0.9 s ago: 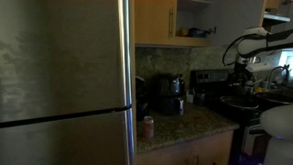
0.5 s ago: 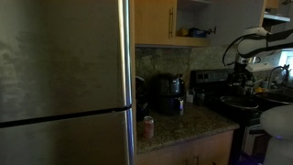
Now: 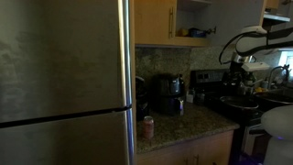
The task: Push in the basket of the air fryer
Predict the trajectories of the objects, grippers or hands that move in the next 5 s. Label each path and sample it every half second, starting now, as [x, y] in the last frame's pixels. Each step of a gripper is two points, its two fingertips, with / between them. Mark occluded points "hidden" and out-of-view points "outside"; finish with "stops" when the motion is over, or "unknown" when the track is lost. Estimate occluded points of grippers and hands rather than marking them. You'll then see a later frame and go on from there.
gripper: [237, 86]/[226, 88] [224, 90]/[214, 90] [223, 93]/[212, 94] [223, 94]/[212, 94] [217, 104]/[208, 107] [201, 103]/[193, 105] [200, 102]/[191, 105] [188, 101]/[179, 103] [183, 101]/[174, 103] [184, 102]/[175, 104] [180, 100]/[171, 102]

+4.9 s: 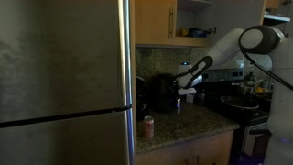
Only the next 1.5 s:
gripper: [181, 101]/[172, 103] [179, 100]/[171, 102] [178, 100]/[170, 101] [187, 94]/[177, 97]

